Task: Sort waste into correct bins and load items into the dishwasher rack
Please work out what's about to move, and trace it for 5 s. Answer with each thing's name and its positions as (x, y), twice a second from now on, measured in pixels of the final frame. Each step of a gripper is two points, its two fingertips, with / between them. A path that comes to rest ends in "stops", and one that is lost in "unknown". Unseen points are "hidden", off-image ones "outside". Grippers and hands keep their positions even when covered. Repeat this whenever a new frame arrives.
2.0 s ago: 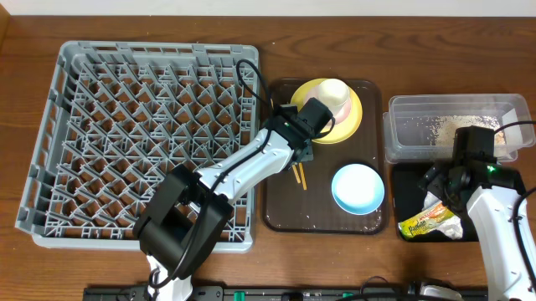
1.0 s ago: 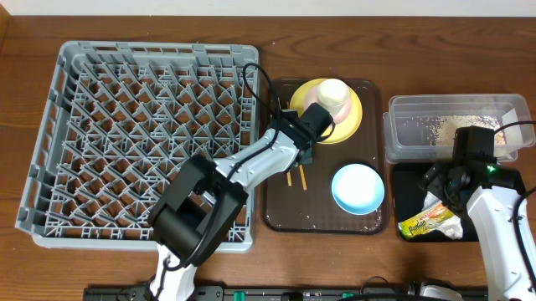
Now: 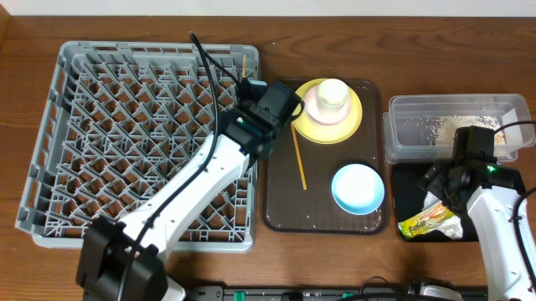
wooden chopstick: (245, 105) (244, 116) (243, 127) (242, 137) (242, 137) (242, 137) (242, 137) (242, 137) (242, 137) hidden (242, 137)
wooden chopstick: (296, 147) (296, 147) (296, 147) (296, 147) (296, 147) (297, 147) (298, 147) (294, 128) (279, 107) (235, 105) (214, 109)
white cup: (332, 95) (332, 95) (332, 95) (332, 95) (332, 95) (332, 95) (334, 95) (342, 96) (349, 96) stops
pink bowl: (327, 105) (327, 105) (327, 105) (327, 105) (327, 105) (327, 105) (329, 105) (337, 105) (343, 105) stops
yellow plate: (326, 111) (326, 111) (326, 111) (326, 111) (326, 111) (326, 111) (329, 111) (338, 111) (345, 111) stops
left gripper: (244, 110)/(248, 111) (242, 115)/(247, 117) (241, 116)/(251, 120) (240, 117)/(255, 122) (277, 128)/(291, 134) (292, 144)/(306, 151) (296, 148)/(303, 153) (292, 136)/(297, 139) (277, 122)/(281, 124) (234, 117)/(238, 119) (213, 114)/(219, 116)

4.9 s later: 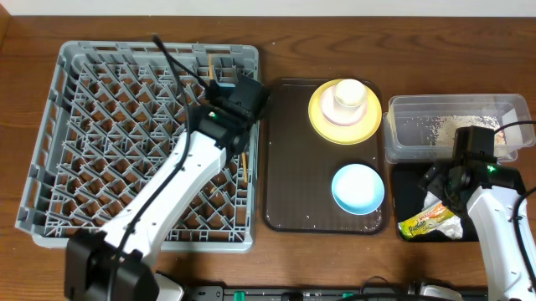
wooden chopstick: (214, 106) (217, 121) (221, 135) stops
white cup: (349, 96) (349, 96) (349, 96) (349, 96) (349, 96) (349, 96) (346, 100) (332, 116) stops
pink bowl: (343, 105) (343, 105) (343, 105) (343, 105) (343, 105) (343, 105) (341, 110) (327, 126) stops
yellow plate: (345, 111) (345, 111) (345, 111) (345, 111) (345, 111) (345, 111) (342, 115) (327, 132) stops
left gripper: (213, 114)/(218, 115) (215, 115)/(225, 118) (218, 115)/(233, 120) (264, 117)/(278, 123) (310, 120)/(322, 126) (312, 120)/(321, 126) (312, 124)/(317, 128) (296, 135)/(304, 140) (318, 156)/(326, 165) (340, 178)/(349, 191) (347, 192)/(352, 201)

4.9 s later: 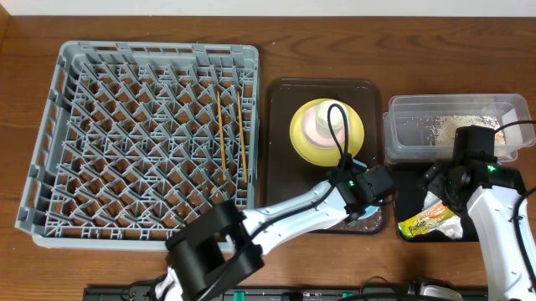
light blue bowl: (356, 194) (328, 207) (324, 207) (324, 206) (323, 206) hidden hidden (237, 94) (250, 73) (245, 84) (237, 85)
left gripper: (349, 191)/(355, 200) (336, 196)/(342, 205) (327, 174)/(338, 188) (339, 194)/(349, 210) (343, 205)/(349, 217) (324, 187)/(329, 195) (300, 163)/(305, 168) (250, 86)/(250, 90) (247, 58)/(247, 62) (242, 67)/(242, 71) (235, 63)/(236, 68)

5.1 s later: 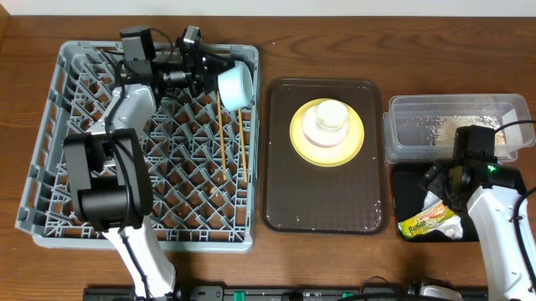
light blue bowl: (235, 85) (223, 79) (224, 79) (234, 97) (234, 97) (234, 97) hidden hidden (229, 98) stops
left gripper: (234, 62)/(234, 67) (211, 53)/(209, 72) (213, 53)/(209, 78) (220, 70)/(217, 100) (226, 79)/(221, 103) (236, 79)/(234, 100) (228, 85)/(238, 97) (221, 87)/(240, 94) (216, 84)/(236, 90) (259, 90)/(281, 99) (317, 90)/(339, 101)

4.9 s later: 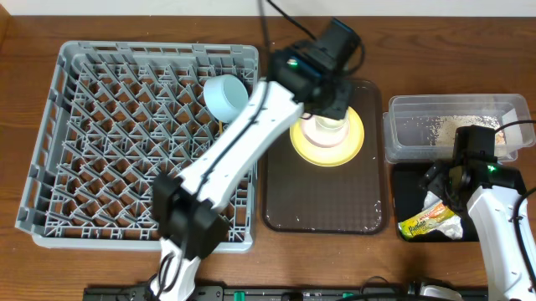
white cup: (332, 117) hidden hidden hidden hidden hidden hidden (260, 123) (259, 127) (256, 133) (253, 140)
left gripper: (313, 87)/(335, 97) (334, 101)/(353, 115) (333, 108)/(348, 120) (337, 114)/(344, 120) (338, 115)/(343, 119) (323, 97)/(327, 100) (294, 97)/(296, 101) (263, 104)/(263, 108) (248, 111)/(248, 116) (245, 119)/(244, 123) (242, 126)/(241, 130)

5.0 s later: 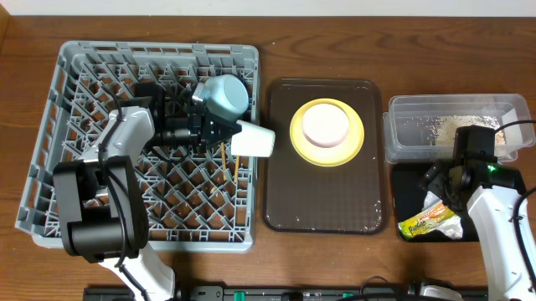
white cup: (253, 140) (244, 139) (241, 140) (236, 152) (233, 156) (232, 156) hidden hidden hidden hidden (232, 156)
left gripper: (242, 126)/(241, 130) (230, 125)/(230, 130) (227, 125)/(227, 130) (226, 124)/(227, 138) (231, 113)/(231, 133) (247, 89)/(243, 111) (267, 95)/(273, 113) (290, 110)/(308, 120) (307, 118)/(323, 129) (323, 126)/(338, 138) (333, 130)/(347, 144)

